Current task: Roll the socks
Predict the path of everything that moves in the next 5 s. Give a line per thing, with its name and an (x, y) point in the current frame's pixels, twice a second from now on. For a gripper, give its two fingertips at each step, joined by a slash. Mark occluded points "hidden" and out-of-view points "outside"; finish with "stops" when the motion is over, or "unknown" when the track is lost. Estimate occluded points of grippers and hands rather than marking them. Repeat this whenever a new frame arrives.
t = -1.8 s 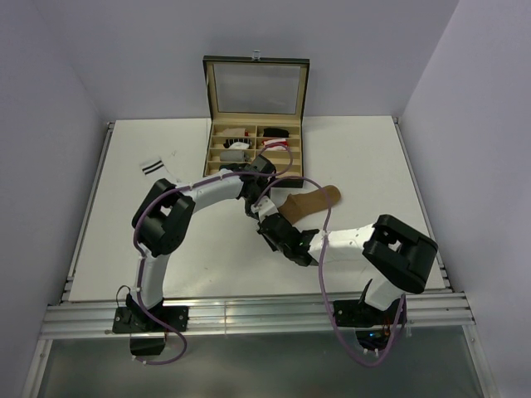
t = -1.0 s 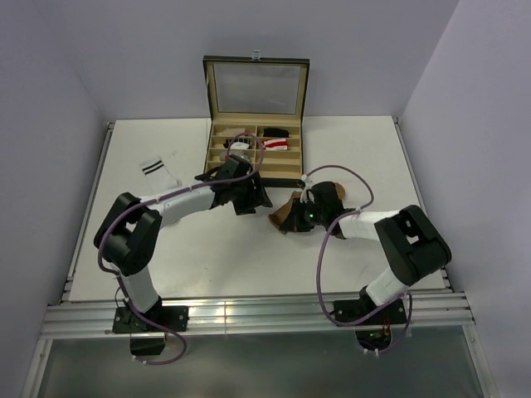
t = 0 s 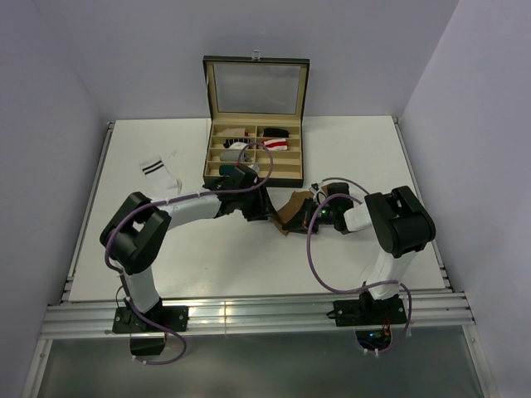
robot's right gripper: (284, 227)/(284, 227) (284, 228)/(284, 228) (284, 228)/(284, 228) (285, 228)/(285, 228) (286, 224)/(293, 227) (283, 216)/(296, 214) (283, 227)/(296, 223) (277, 226)/(288, 220) (273, 226)/(282, 221) (273, 226)/(277, 224) (270, 225)/(270, 225)

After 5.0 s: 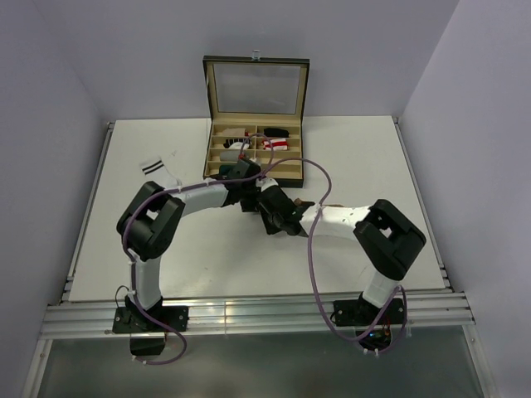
brown sock: (306, 212) (304, 216) (304, 217) (303, 219) stops
robot's left gripper: (260, 211)/(272, 208) (251, 212)/(269, 204) (256, 219)/(272, 212) (258, 224)/(269, 217) (265, 226)/(270, 222) (262, 230)/(272, 222) (256, 231)/(268, 224) (261, 228)/(272, 224) (268, 227)/(268, 227) stops
robot's right gripper: (269, 225)/(269, 225) (281, 227)/(281, 227) (280, 229)/(280, 229) (280, 230)/(280, 230) (275, 233)/(275, 233) (271, 236)/(271, 236) (273, 236)/(273, 236) (274, 236)/(274, 236) (276, 234)/(280, 235) (277, 227)/(291, 225) (275, 235)/(290, 228)

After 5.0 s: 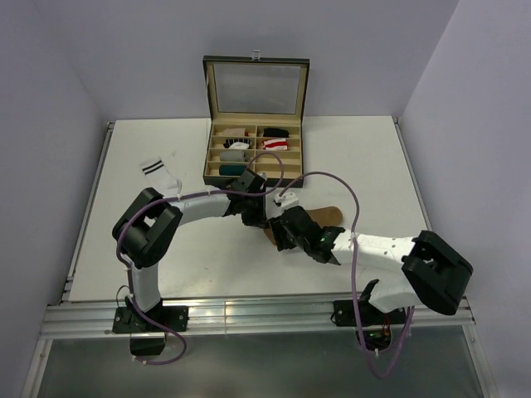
brown sock: (302, 221) (302, 221) (302, 221) (291, 219) (284, 220) (284, 222) (289, 223) (292, 222) stops
robot's left gripper: (267, 226)/(267, 226) (267, 226)/(267, 226) (266, 226)/(266, 226) (258, 224)/(258, 224) (239, 232)/(245, 230) (232, 226)/(249, 219) (248, 234)/(258, 230) (258, 233)/(263, 231) stops
robot's right gripper: (275, 236)/(289, 229) (263, 240)/(275, 231) (268, 237)/(272, 234) (264, 235)/(264, 235) (251, 241)/(251, 241) (261, 239)/(261, 239) (266, 240)/(266, 240) (268, 238)/(268, 238) (263, 233)/(274, 230) (263, 242)/(271, 235) (266, 238)/(267, 237)

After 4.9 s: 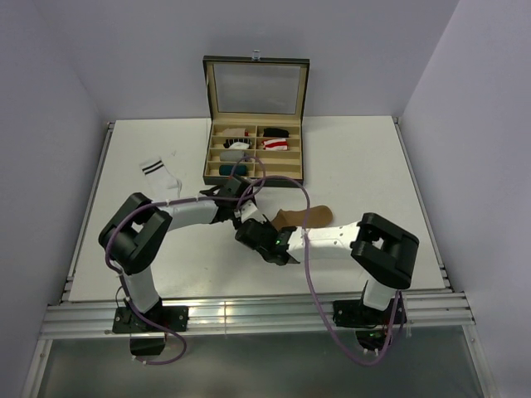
brown sock: (294, 220) (286, 219) (286, 219) (286, 219) (287, 221) (288, 222) (285, 220) (280, 217) (277, 215) (279, 211) (280, 210)
robot's left gripper: (259, 231)/(264, 229) (250, 231)/(255, 229) (229, 231)/(243, 225) (241, 227)/(254, 219) (249, 228)/(260, 222) (260, 226)/(260, 226) (255, 224)/(255, 224) (248, 220)/(248, 220) stops
robot's right gripper: (264, 240)/(271, 235) (260, 239)/(261, 238) (250, 241)/(251, 240) (262, 233)/(262, 233) (264, 234)/(265, 234) (267, 228)/(271, 230) (288, 216)/(294, 217) (281, 202)/(289, 204) (253, 213)/(264, 207) (247, 230)/(257, 222) (254, 228)/(254, 228)

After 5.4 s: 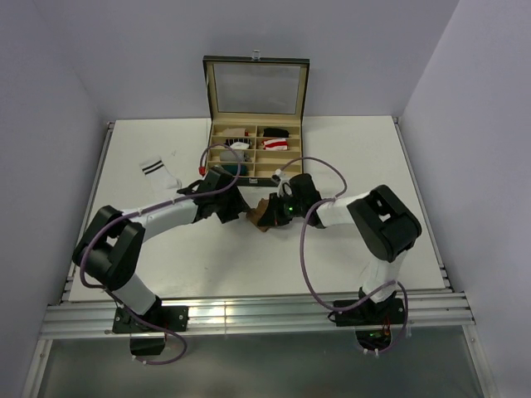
robot's left gripper: (239, 216)/(250, 209) (245, 217)/(255, 210) (252, 217)/(256, 215) (255, 216)/(257, 215) (255, 215)/(258, 214) (252, 216)/(259, 212) (242, 220)/(252, 213) (252, 219)/(261, 212) (260, 218)/(265, 215) stops
robot's right gripper: (259, 224)/(259, 224) (260, 224)/(260, 224) (261, 224)/(261, 224) (261, 222)/(270, 219) (259, 227)/(269, 221) (264, 223)/(264, 223) (266, 224)/(266, 224) (271, 230)/(271, 230) (273, 228)/(275, 229) (269, 223)/(278, 219) (265, 228)/(274, 222)

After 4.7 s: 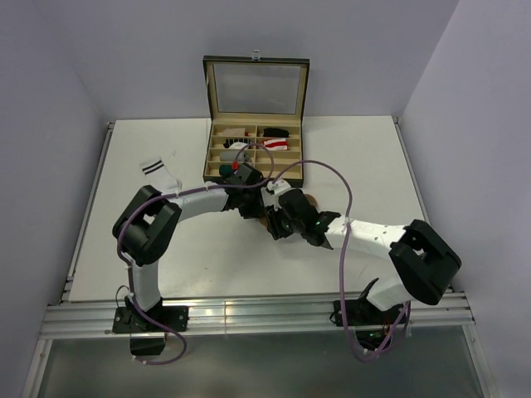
brown sock: (288, 211) (289, 211) (287, 213) (279, 222) (282, 224) (285, 225) (288, 226) (288, 226) (291, 228) (292, 228) (288, 220)
robot's left gripper: (260, 216)/(266, 214) (260, 217)/(266, 215) (258, 215)/(265, 213) (239, 229)/(248, 225) (241, 224)/(258, 216) (251, 228)/(265, 222) (247, 226)/(265, 218) (252, 228)/(265, 225) (261, 227)/(272, 226) stops
robot's right gripper: (268, 228)/(277, 223) (265, 228)/(274, 221) (269, 225)/(269, 225) (255, 236)/(255, 236) (269, 234)/(269, 234) (272, 235)/(272, 235) (273, 235)/(273, 235) (273, 235)/(273, 235) (277, 230)/(279, 232) (294, 224)/(300, 226) (281, 205)/(288, 208)

